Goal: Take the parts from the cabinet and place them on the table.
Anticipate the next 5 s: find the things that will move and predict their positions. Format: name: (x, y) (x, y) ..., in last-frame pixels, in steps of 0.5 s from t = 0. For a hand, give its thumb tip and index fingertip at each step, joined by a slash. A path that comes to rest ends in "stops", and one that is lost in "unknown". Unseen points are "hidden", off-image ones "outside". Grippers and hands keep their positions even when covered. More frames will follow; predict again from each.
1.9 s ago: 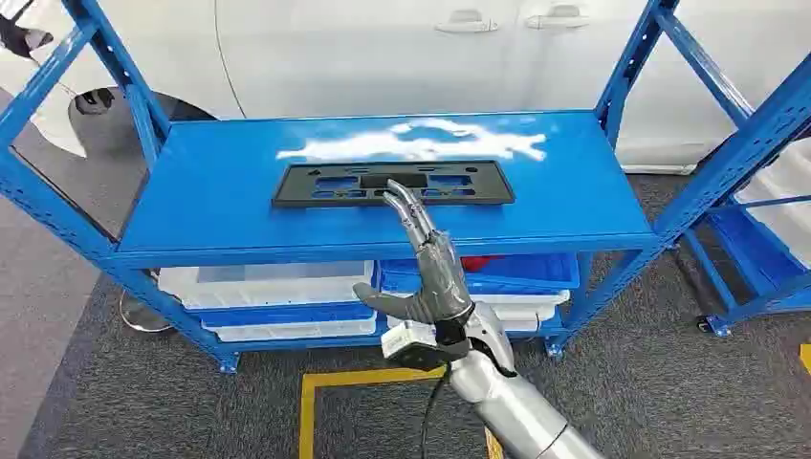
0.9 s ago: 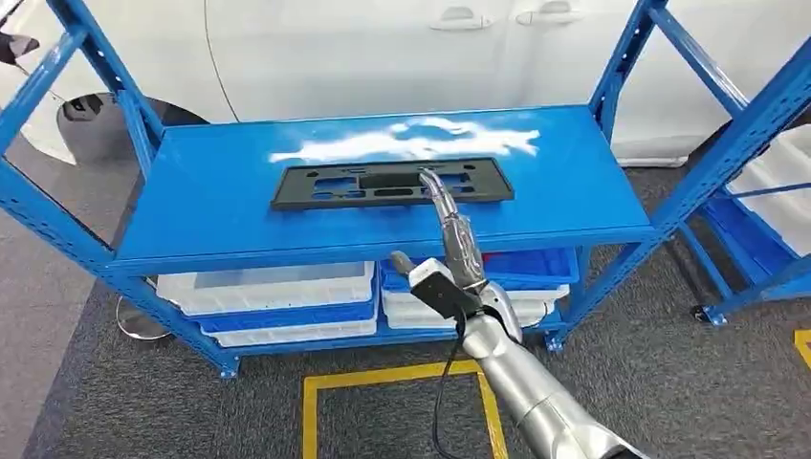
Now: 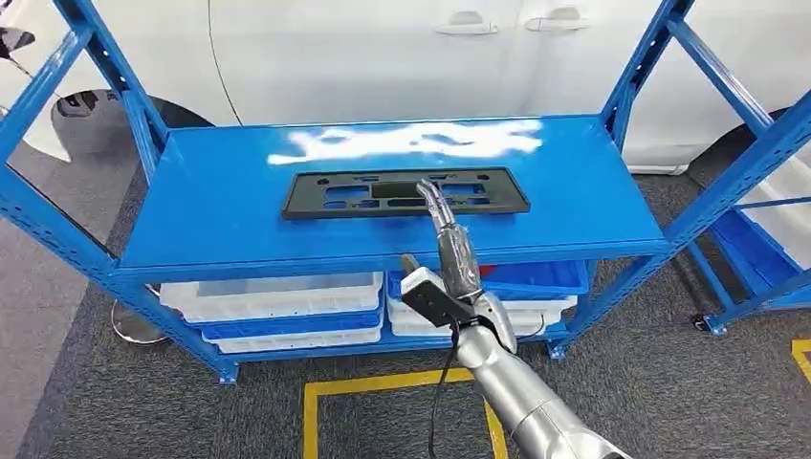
black license plate holder: (405, 193) (388, 208) (393, 223) (394, 237) (392, 250) (391, 262) (403, 264) (397, 264) (402, 264) (397, 264) (406, 265)
right robot hand: (405, 257)/(419, 186) (407, 261)/(419, 189) (392, 272)/(412, 194) (378, 286)/(395, 207) (366, 306)/(363, 233) (354, 325)/(335, 257) (347, 329)/(321, 263) (351, 317)/(320, 254) (356, 312)/(324, 248) (370, 307)/(339, 250) (381, 294)/(356, 248)

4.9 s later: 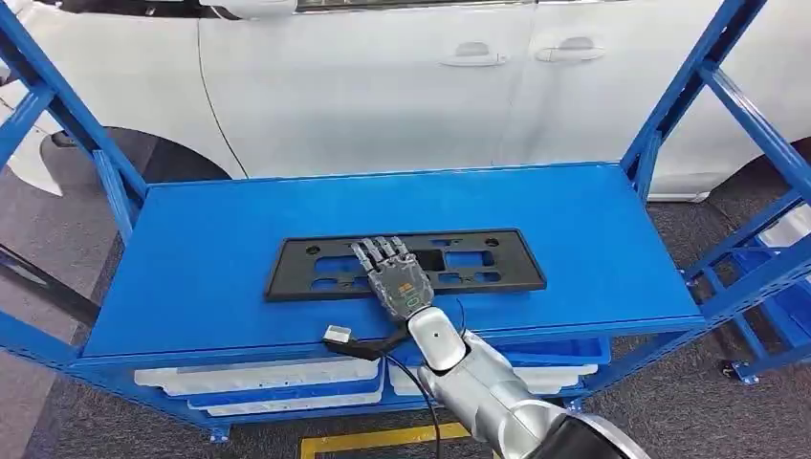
black license plate holder: (404, 265) (415, 264) (409, 220) (464, 157) (527, 194) (520, 220) (524, 229) (531, 240) (539, 251) stops
right robot hand: (380, 294)/(354, 246) (387, 291)/(367, 258) (396, 261)/(385, 232) (464, 218)/(460, 188) (503, 263)/(496, 243) (499, 296)/(489, 281) (509, 302)/(498, 288) (515, 310)/(505, 294) (521, 317)/(512, 301) (521, 324)/(512, 310) (525, 332)/(516, 318)

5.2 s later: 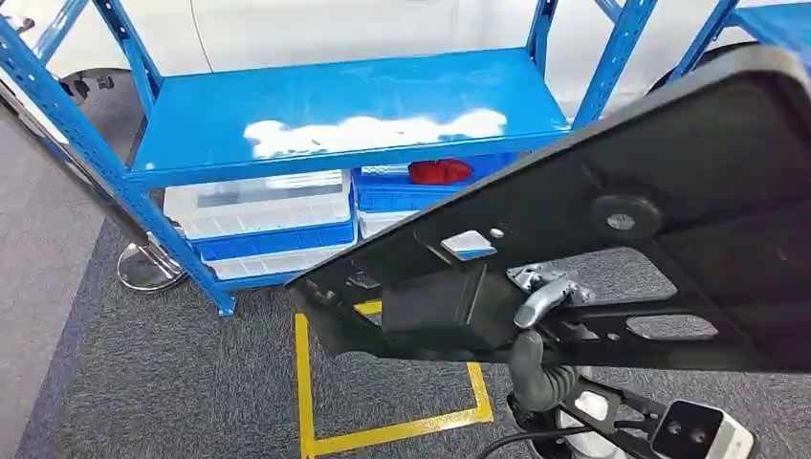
black license plate holder: (539, 256) (539, 264) (542, 279) (526, 290) (513, 299) (511, 307) (520, 313) (538, 311) (545, 308) (545, 307) (560, 298)
right robot hand: (528, 335)/(520, 321) (523, 342)/(514, 330) (533, 354)/(523, 341) (511, 359)/(500, 349) (501, 366)/(488, 356) (504, 373)/(491, 364) (520, 379)/(507, 370) (539, 376)/(529, 365) (547, 375)/(538, 363) (547, 376)/(538, 364) (561, 367)/(554, 355)

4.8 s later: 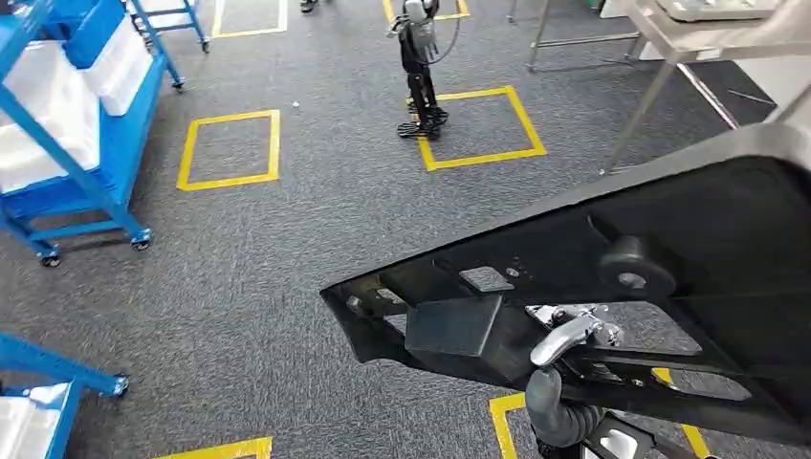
black license plate holder: (545, 302) (583, 292) (579, 280) (584, 266) (595, 253) (593, 243) (585, 231) (583, 236) (577, 234) (570, 232) (564, 231)
right robot hand: (544, 372)/(535, 359) (588, 360)/(582, 349) (585, 347)/(578, 334) (591, 333)/(585, 320) (602, 321)/(596, 307) (598, 311)/(592, 297) (589, 299)/(583, 284) (588, 304)/(582, 289) (582, 303)/(576, 287) (577, 301)/(571, 285) (572, 299)/(565, 283)

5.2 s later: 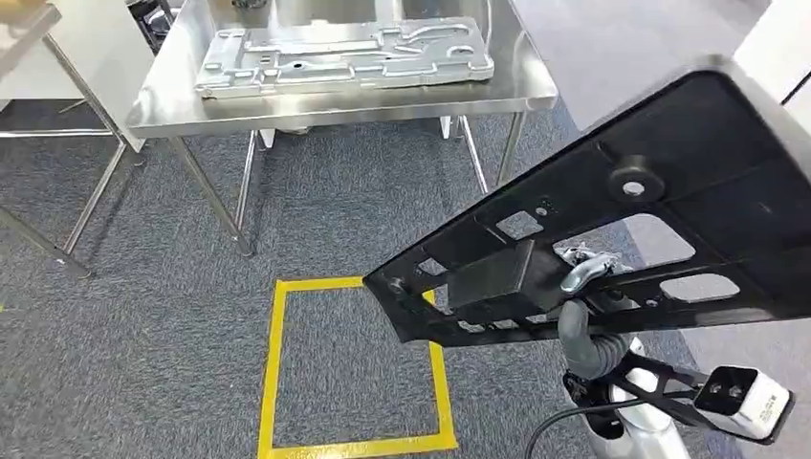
black license plate holder: (564, 235) (561, 233) (552, 229) (542, 232) (533, 231) (530, 230) (527, 226) (526, 215) (499, 190) (433, 153) (408, 219)
right robot hand: (573, 303)/(565, 288) (571, 301)/(562, 286) (563, 295)/(555, 279) (556, 295)/(545, 279) (549, 294)/(536, 278) (544, 295)/(530, 279) (540, 291)/(527, 273) (539, 283)/(526, 266) (502, 243)/(486, 223) (415, 174)/(396, 149) (381, 233)/(362, 211)

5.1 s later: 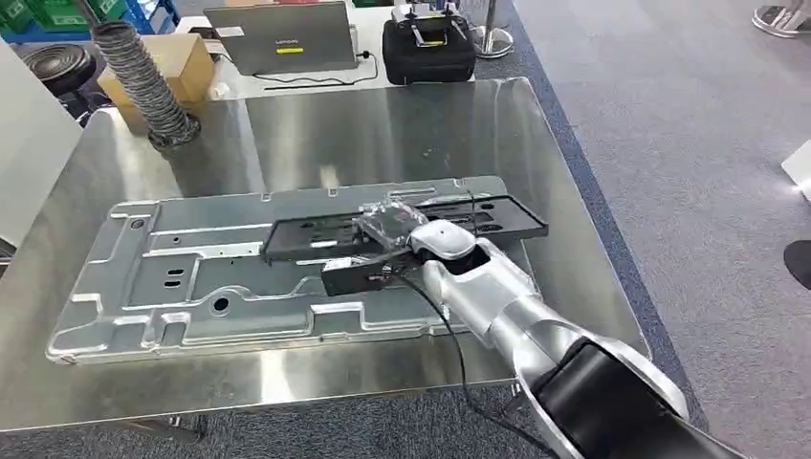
black license plate holder: (405, 229) (375, 252) (371, 255) (386, 238) (378, 207) (381, 176) (372, 151) (384, 126) (384, 103) (380, 81) (376, 58)
right robot hand: (378, 243)/(359, 222) (332, 284)/(324, 217) (589, 137)/(619, 41) outside outside outside outside outside outside outside outside

